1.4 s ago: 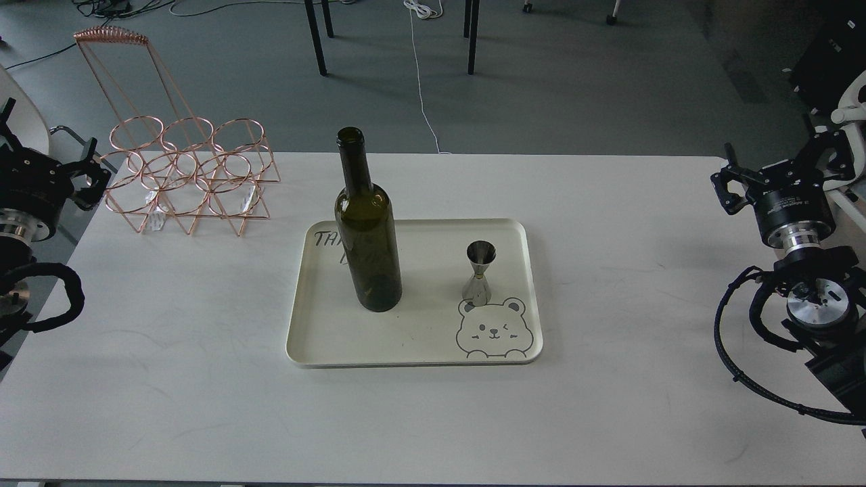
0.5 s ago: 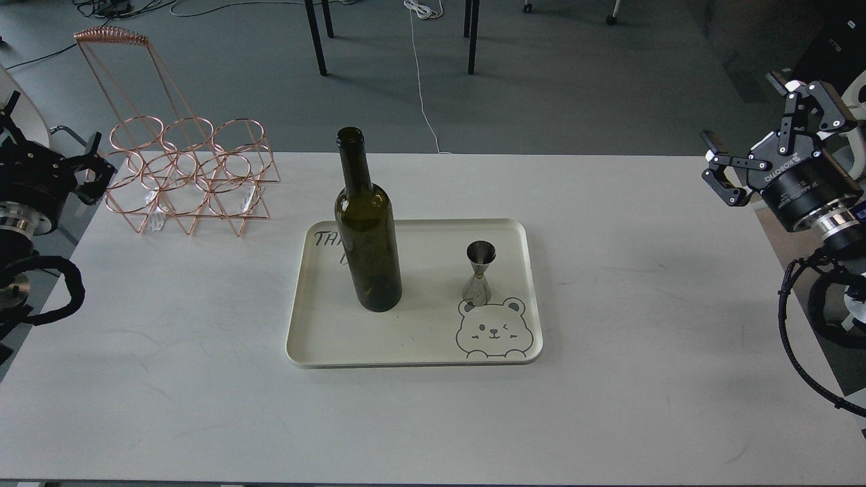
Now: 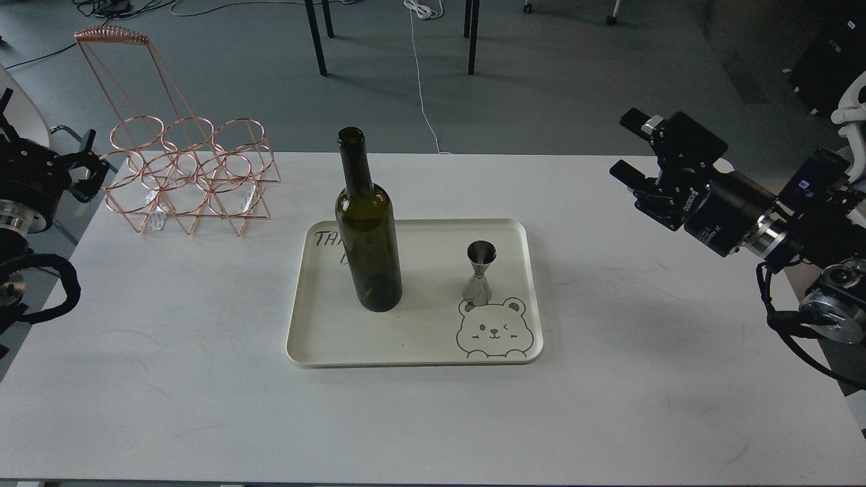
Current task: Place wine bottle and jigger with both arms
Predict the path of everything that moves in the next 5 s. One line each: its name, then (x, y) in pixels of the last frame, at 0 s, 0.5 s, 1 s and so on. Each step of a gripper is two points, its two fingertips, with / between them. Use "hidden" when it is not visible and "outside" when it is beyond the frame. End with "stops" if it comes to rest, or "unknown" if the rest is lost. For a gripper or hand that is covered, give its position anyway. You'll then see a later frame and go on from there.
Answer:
steel jigger: (479, 273) (479, 273) (479, 273) (479, 273) (479, 271) (479, 267) (562, 233) (652, 230) (666, 244) stops
robot's left gripper: (15, 100)/(91, 134) (17, 101)/(92, 135) (16, 104)/(91, 138) (12, 102)/(87, 136) (6, 100)/(82, 135) (6, 100)/(82, 135) outside/(74, 132) (0, 95)/(77, 131) outside/(76, 123) outside/(76, 122) (7, 70)/(81, 115)
robot's right gripper: (618, 124)/(610, 169) (542, 235)/(569, 234) (512, 274)/(541, 248) (470, 287)/(490, 262) (467, 271)/(477, 260) (471, 267)/(472, 266) (538, 197)/(539, 196) (653, 229)/(655, 229) (650, 243)/(670, 238) (676, 278)/(712, 266) (785, 169)/(831, 173)

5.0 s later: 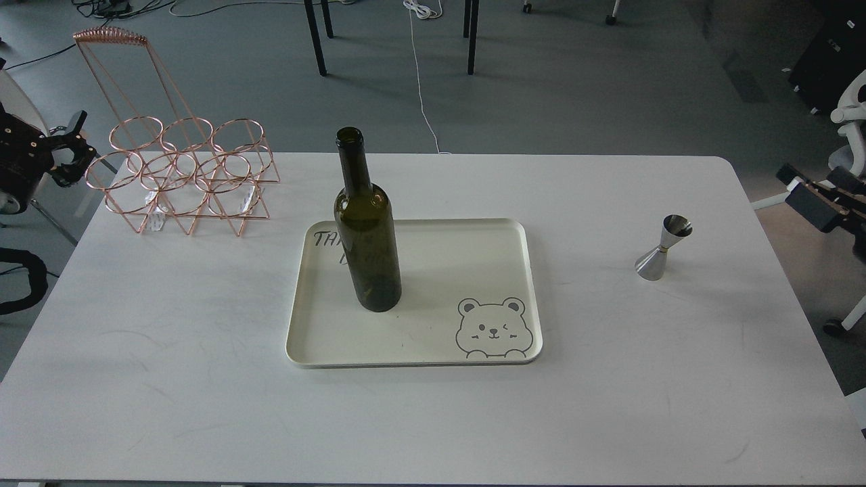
dark green wine bottle: (368, 231) (368, 231) (368, 231) (368, 231) (368, 231) (368, 231) (368, 230) (368, 228) (364, 224) (312, 150) (191, 72)
robot's left gripper: (7, 67)/(81, 114) (38, 35)/(94, 103) (184, 66)/(182, 110) (266, 162)/(230, 144) (318, 207)/(279, 166) (358, 189)/(323, 154) (380, 181)/(349, 154) (372, 170)/(356, 156) (369, 161)/(365, 157) (308, 83)/(303, 79) outside
robot's right gripper: (789, 157)/(836, 162) (826, 19)/(858, 48) (830, 5)/(806, 63) outside/(822, 68) outside/(831, 62) outside/(834, 69) outside/(839, 67) outside/(859, 71) outside outside outside

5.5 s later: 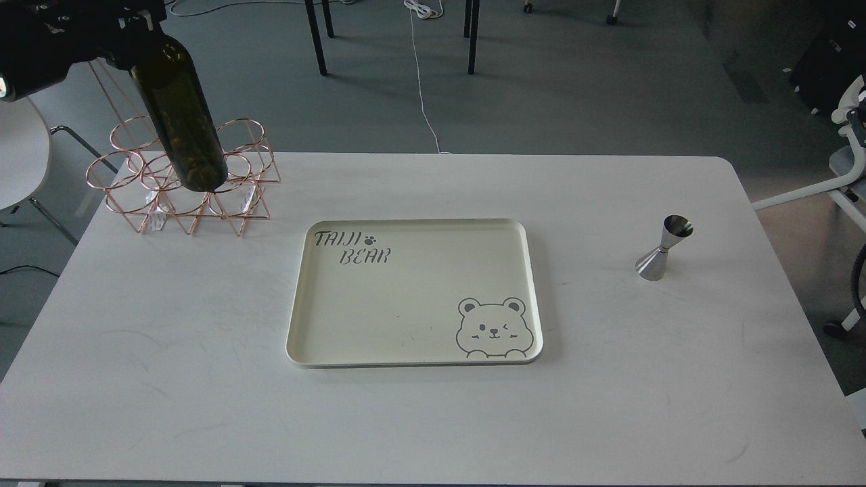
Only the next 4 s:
dark green wine bottle: (172, 92) (179, 91) (192, 106) (202, 126) (212, 146) stops
robot's left gripper: (157, 8)/(152, 6) (170, 8)/(165, 6) (175, 18)/(170, 16) (199, 70)/(187, 65) (211, 74)/(172, 58) outside outside outside/(57, 81) (8, 56)/(85, 98)
robot's right gripper: outside outside outside outside outside outside outside outside outside/(807, 117)

